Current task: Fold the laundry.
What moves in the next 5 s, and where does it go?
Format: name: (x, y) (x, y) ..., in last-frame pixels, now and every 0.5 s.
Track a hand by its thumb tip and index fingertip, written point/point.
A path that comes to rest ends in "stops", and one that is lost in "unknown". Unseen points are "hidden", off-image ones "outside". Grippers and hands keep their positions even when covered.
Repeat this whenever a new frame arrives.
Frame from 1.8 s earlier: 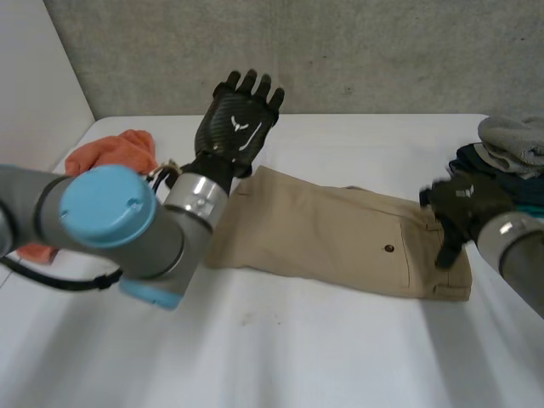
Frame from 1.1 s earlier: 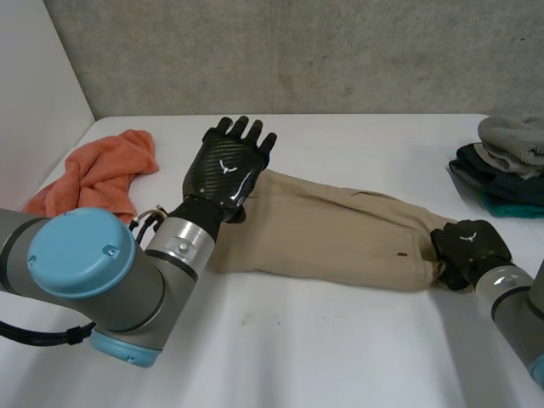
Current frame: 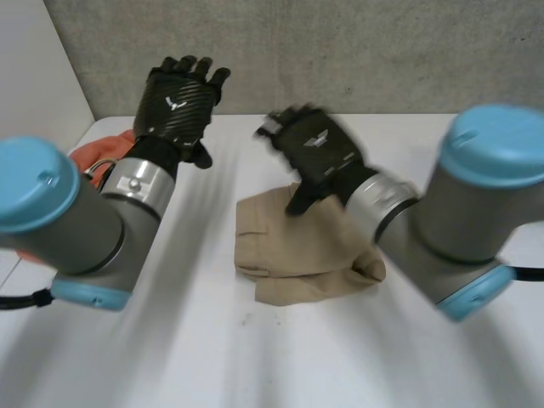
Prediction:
khaki shorts: (308, 245) (308, 245) (314, 246) (317, 247) (316, 247) (318, 237) (323, 212) (354, 153) (504, 63) (519, 137) (515, 141)
left robot hand: (206, 164)/(226, 71) (255, 230)/(276, 155) (269, 261)/(290, 197) (263, 247)/(294, 181) (261, 240)/(309, 164) (262, 245)/(321, 164) (258, 239)/(315, 156) (253, 231)/(309, 147) (253, 228)/(309, 140) (254, 230)/(310, 141) (256, 228)/(313, 138)
right robot hand: (292, 212)/(259, 133) (327, 239)/(303, 178) (346, 262)/(327, 201) (365, 250)/(344, 181) (353, 269)/(330, 197) (335, 283)/(314, 217) (341, 237)/(325, 182) (371, 157)/(362, 115) outside outside outside

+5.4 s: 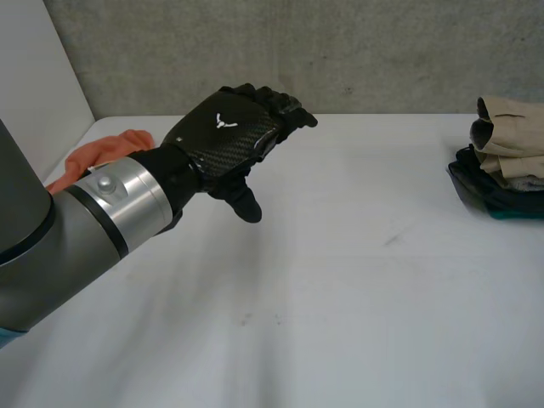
orange towel: (87, 192) (87, 192) (87, 192) (87, 192) (87, 192) (88, 190) (253, 259) (299, 273) (297, 255) (295, 237) (271, 215)
left robot hand: (256, 218)/(314, 123) (105, 140)/(117, 56) (75, 202)/(89, 165) (254, 205)/(278, 136) (104, 223)/(127, 178) (120, 209)/(130, 178) (318, 224)/(339, 185) (248, 236)/(272, 156) (246, 195)/(270, 124) (244, 154)/(269, 93) (216, 109)/(234, 64)
right robot hand: outside (445, 127)/(439, 26) (379, 273)/(348, 199) (411, 259)/(388, 184) (409, 263)/(385, 189) (407, 269)/(383, 196) (420, 260)/(400, 186) (419, 258)/(397, 183) (412, 262)/(391, 187) (404, 265)/(385, 192) (321, 297)/(304, 226)

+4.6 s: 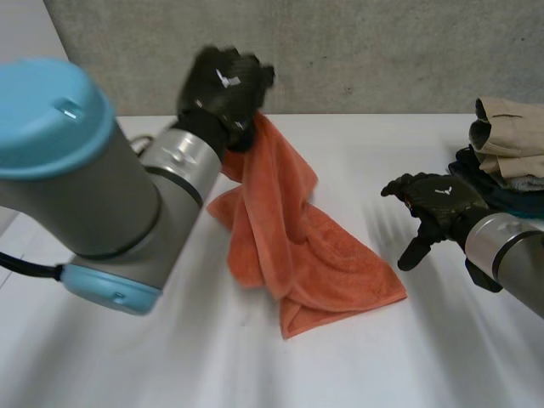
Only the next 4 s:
orange towel: (295, 234) (265, 210) (314, 207) (302, 224) (289, 241) (279, 255) (280, 254) (282, 252) (292, 238)
left robot hand: (244, 145)/(269, 87) (209, 99)/(225, 58) (144, 153)/(150, 122) (153, 198)/(163, 160) (163, 243)/(175, 199) (171, 274)/(185, 227) (173, 257)/(186, 218) (171, 257)/(185, 219) (158, 232)/(172, 196)
right robot hand: (403, 266)/(383, 193) (300, 305)/(285, 235) (428, 159)/(406, 124) (420, 212)/(399, 165) (412, 266)/(392, 206) (405, 309)/(386, 240) (401, 310)/(384, 246) (395, 283)/(387, 242) (422, 222)/(414, 198)

